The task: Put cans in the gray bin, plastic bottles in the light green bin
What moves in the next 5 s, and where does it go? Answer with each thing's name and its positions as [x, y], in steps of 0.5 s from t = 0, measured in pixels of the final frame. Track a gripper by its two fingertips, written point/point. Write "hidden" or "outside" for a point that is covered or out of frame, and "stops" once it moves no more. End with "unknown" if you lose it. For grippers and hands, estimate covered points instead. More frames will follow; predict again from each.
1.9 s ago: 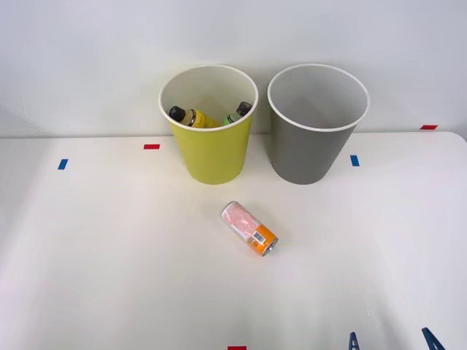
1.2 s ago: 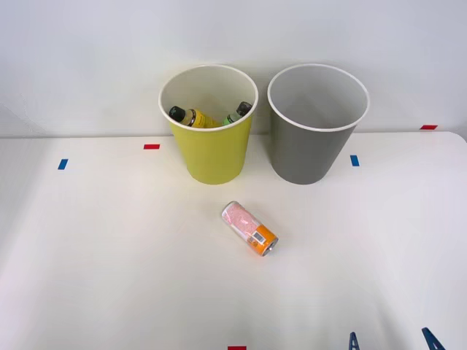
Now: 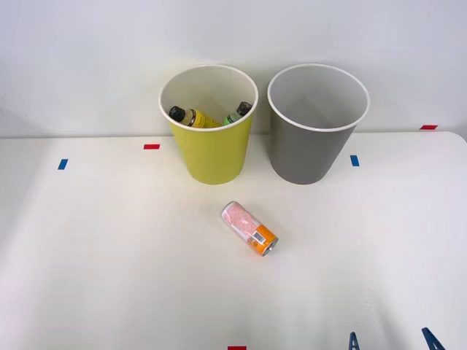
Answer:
robot's right gripper: [356, 337]/[423, 333] [356, 337]/[423, 333] [356, 337]/[423, 333] [357, 334]/[422, 328] [358, 307]/[418, 293] [339, 289]/[391, 270] [325, 283]/[374, 258] [296, 266]/[344, 241] [270, 250]/[315, 225] [250, 237]/[290, 213] [237, 230]/[276, 208]

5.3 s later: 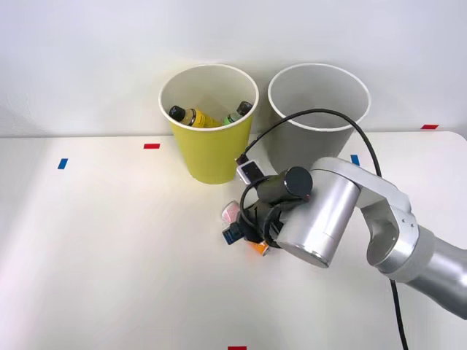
pink and orange can: [250, 228] [250, 228] [250, 228] [250, 228] [251, 227] [255, 224] [262, 220] [281, 213] [296, 199] [303, 163] [316, 105]
robot's right gripper: [233, 229]/[271, 207] [230, 234]/[267, 212] [220, 232]/[257, 211] [218, 228]/[254, 208] [228, 226]/[250, 212] [241, 221]/[242, 220] [248, 204]/[249, 204] [266, 187]/[267, 187] [294, 179]/[295, 179] [300, 137]/[301, 137] [316, 76]/[317, 76]

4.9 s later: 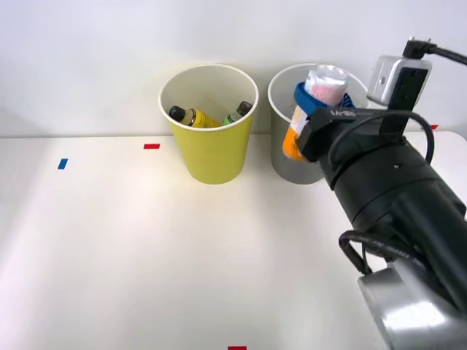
pink and orange can: [315, 113] [323, 58] [327, 41] [322, 54] [297, 111] hidden hidden hidden hidden hidden hidden
robot's right gripper: [314, 85]/[315, 85] [326, 26]/[327, 26] [331, 18]/[331, 18] [329, 22]/[329, 22] [305, 21]/[344, 26] [292, 21]/[343, 25] [296, 48]/[344, 48] [314, 88]/[360, 85] [337, 146]/[383, 142] [353, 196]/[400, 196] [369, 221]/[417, 225]

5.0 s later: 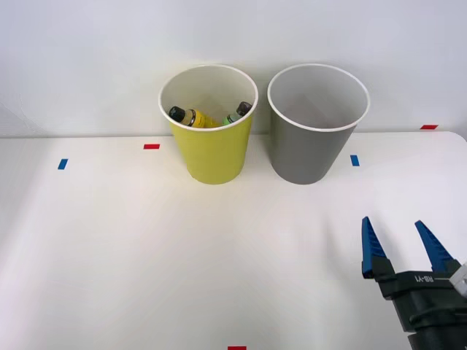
robot's right gripper: [369, 221]/[417, 225] [369, 235]/[424, 235] [360, 247]/[415, 248] [351, 272]/[413, 271] [351, 297]/[414, 299] [344, 320]/[408, 326] [347, 325]/[412, 331] stops

